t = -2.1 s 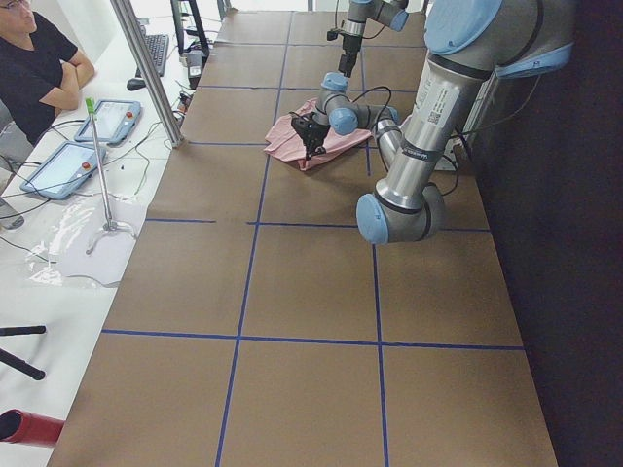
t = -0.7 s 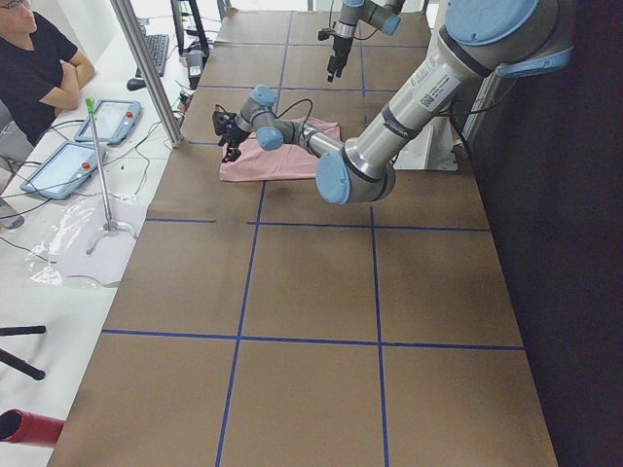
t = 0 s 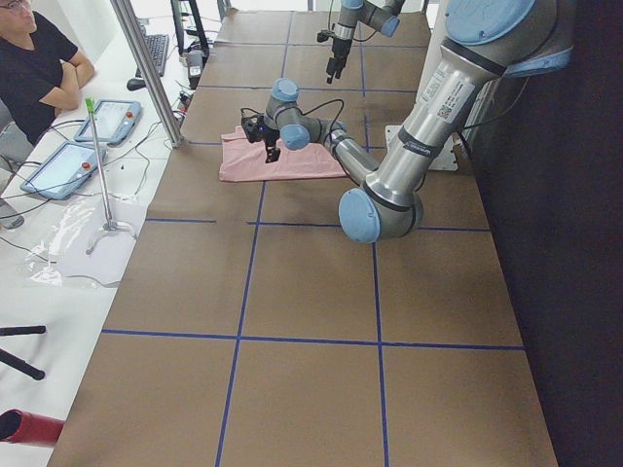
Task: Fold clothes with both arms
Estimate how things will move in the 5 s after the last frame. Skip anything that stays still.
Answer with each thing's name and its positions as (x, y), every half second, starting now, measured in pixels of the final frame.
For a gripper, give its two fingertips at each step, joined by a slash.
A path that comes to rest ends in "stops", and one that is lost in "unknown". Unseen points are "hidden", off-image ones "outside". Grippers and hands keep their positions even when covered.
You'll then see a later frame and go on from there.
robot's left gripper: (266, 162)/(258, 143) (315, 168)/(301, 153) (348, 176)/(332, 164) (352, 176)/(336, 165) (352, 177)/(337, 166) (352, 177)/(339, 168) (345, 172)/(345, 172) (346, 167)/(346, 167) stops
robot's right gripper: (329, 85)/(336, 80) (329, 85)/(337, 81) (329, 86)/(336, 81) (328, 85)/(336, 81) (328, 85)/(336, 81) (328, 85)/(335, 80) (327, 85)/(335, 80) (325, 92)/(333, 86) (324, 113)/(333, 104) (327, 124)/(336, 114) (326, 128)/(335, 118)

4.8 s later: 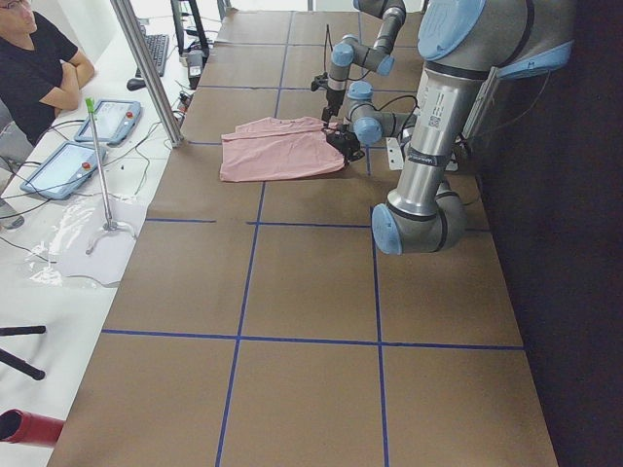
pink shirt: (283, 151) (284, 150) (284, 150) (284, 150) (285, 149) (287, 149) (304, 148) (317, 147) (311, 149) (303, 150) (294, 149)
robot's left gripper: (346, 165)/(345, 165) (346, 164)/(345, 164) (346, 164)/(346, 164) (346, 164)/(346, 164) (346, 164)/(346, 163) (347, 163)/(347, 163) (365, 159)/(365, 159) (381, 154)/(381, 154) (358, 151)/(357, 151) (336, 152)/(335, 152) (289, 154)/(289, 153)
robot's right gripper: (326, 127)/(335, 117) (326, 129)/(334, 119) (327, 129)/(333, 121) (329, 127)/(331, 124) (329, 125)/(329, 125) (329, 120)/(329, 120) (346, 115)/(346, 115) (361, 116)/(361, 115) (346, 113)/(346, 112) (330, 116)/(330, 116) (292, 120)/(293, 119)

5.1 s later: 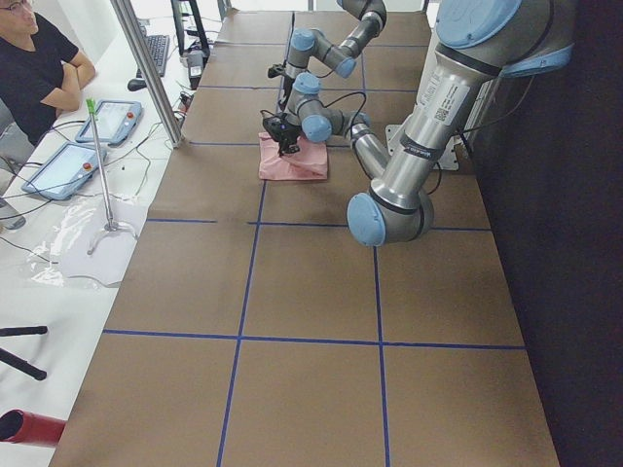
pink shirt: (293, 149) (274, 145) stops
robot's left gripper: (280, 155)/(280, 155) (237, 176)/(232, 166) (235, 181)/(226, 162) (216, 189)/(212, 166) (205, 232)/(211, 206) (207, 282)/(225, 257) (223, 320)/(242, 292) (240, 338)/(256, 308) (244, 338)/(258, 307) stops
robot's right gripper: (286, 120)/(286, 120) (251, 117)/(255, 115) (235, 103)/(248, 97) (227, 63)/(238, 54) (248, 25)/(252, 16) (276, 12)/(278, 5) (292, 16)/(293, 9) (300, 20)/(301, 13) (304, 17)/(305, 10) stops

